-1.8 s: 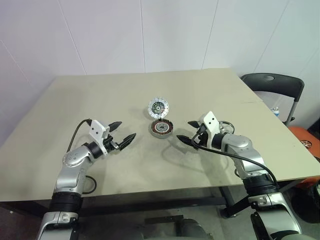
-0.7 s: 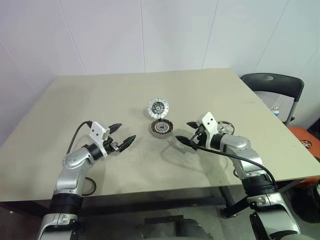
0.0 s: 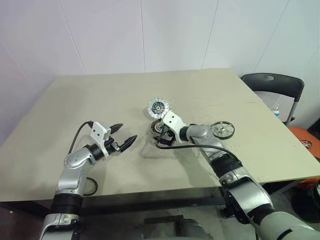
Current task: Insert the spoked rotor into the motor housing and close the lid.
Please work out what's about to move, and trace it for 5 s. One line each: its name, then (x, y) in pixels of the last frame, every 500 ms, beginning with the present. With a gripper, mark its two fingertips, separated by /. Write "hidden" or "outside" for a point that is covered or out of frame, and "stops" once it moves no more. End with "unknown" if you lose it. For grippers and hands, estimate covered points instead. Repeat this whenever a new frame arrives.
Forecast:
round motor housing with copper coils: (162, 128) (162, 128) (163, 127) (166, 128) (166, 136) (164, 143) (164, 146) stops
silver motor lid with circuit board: (158, 108) (158, 108) (162, 107) (168, 108) (164, 114) (159, 119) (159, 121) (159, 124) stops
left gripper: (123, 124)/(138, 135) (123, 124)/(137, 135) (122, 125)/(137, 136) (122, 125)/(136, 136) (122, 127)/(136, 138) (123, 128)/(137, 139) (123, 128)/(137, 139) (124, 128)/(138, 140) (111, 133)/(126, 142) (105, 137)/(120, 145) (108, 138)/(121, 144)
right gripper: (161, 125)/(153, 137) (162, 128)/(156, 137) (163, 129)/(159, 135) (165, 130)/(161, 136) (167, 138)/(163, 144) (167, 144)/(163, 152) (165, 144)/(161, 152) (163, 144)/(159, 153) (173, 133)/(170, 143) (179, 134)/(176, 143) (178, 133)/(175, 143)

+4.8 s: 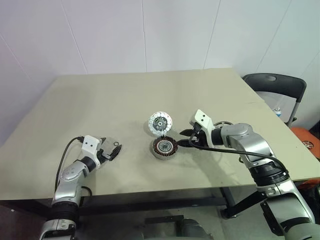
left gripper: (106, 137)/(122, 145) (110, 139)/(120, 144) (113, 140)/(118, 143) (120, 139)/(122, 141) (130, 128)/(133, 131) (119, 132)/(129, 137) (108, 140)/(122, 146) (111, 138)/(125, 144) (112, 139)/(125, 145) (117, 142)/(122, 144) (122, 139)/(126, 141)
right gripper: (179, 134)/(176, 143) (177, 133)/(174, 143) (176, 133)/(173, 143) (175, 134)/(171, 144) (177, 137)/(174, 147) stops

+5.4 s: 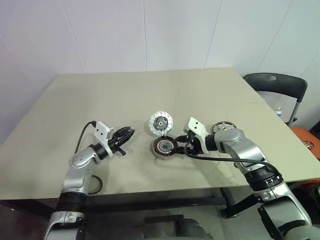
left gripper: (131, 127)/(135, 130) (146, 132)/(149, 135) (160, 137)/(163, 140) (169, 141)/(171, 143) (170, 143)/(172, 146) (170, 144)/(173, 146) (169, 141)/(172, 147) (168, 138)/(174, 149) (166, 134)/(175, 151) (169, 135)/(173, 140) (170, 136)/(171, 139)
right gripper: (174, 140)/(170, 150) (176, 142)/(173, 152) (179, 144)/(176, 154) (181, 145)/(178, 156) (182, 146)/(179, 157) stops

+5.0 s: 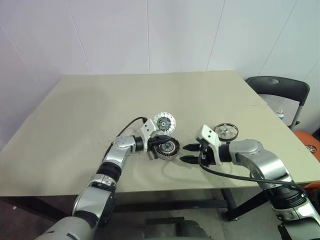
left gripper: (170, 136)/(171, 139) (169, 143)/(171, 145) (166, 140)/(167, 142) (174, 138)/(175, 140) (169, 145)/(171, 146) (167, 141)/(168, 143) (163, 136)/(165, 139) (167, 141)/(169, 143) (169, 145)/(170, 147) (169, 146)/(171, 148) (167, 139)/(168, 141)

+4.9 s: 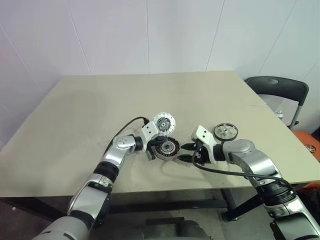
left gripper: (166, 139)/(168, 140) (168, 143)/(170, 145) (168, 144)/(170, 146) (168, 145)/(170, 148) (168, 146)/(170, 148) (167, 146)/(169, 148) (170, 141)/(173, 143) (153, 145)/(155, 147) (149, 147)/(151, 149) (164, 142)/(166, 144) (169, 142)/(171, 144)
right gripper: (181, 147)/(177, 157) (181, 147)/(177, 157) (181, 147)/(177, 157) (181, 147)/(177, 157) (181, 148)/(177, 157) (181, 148)/(177, 157) (181, 142)/(178, 152) (204, 130)/(200, 135) (228, 129)/(224, 131) (215, 132)/(207, 136) (202, 132)/(193, 139)

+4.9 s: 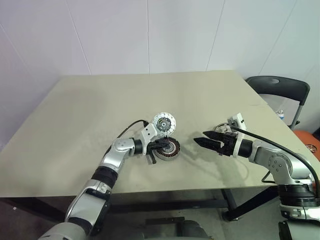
left gripper: (168, 143)/(170, 145) (172, 139)/(174, 141) (171, 142)/(172, 144) (168, 144)/(170, 146) (172, 141)/(174, 142) (157, 144)/(159, 145) (151, 143)/(153, 145) (151, 143)/(153, 145) (150, 144)/(152, 146) stops
right gripper: (202, 133)/(194, 139) (201, 132)/(192, 139) (201, 132)/(191, 140) (201, 132)/(191, 140) (204, 129)/(195, 136) (224, 130)/(220, 132) (236, 135)/(234, 136) (226, 131)/(224, 134) (223, 130)/(220, 134) (223, 130)/(219, 134) (225, 129)/(221, 132)

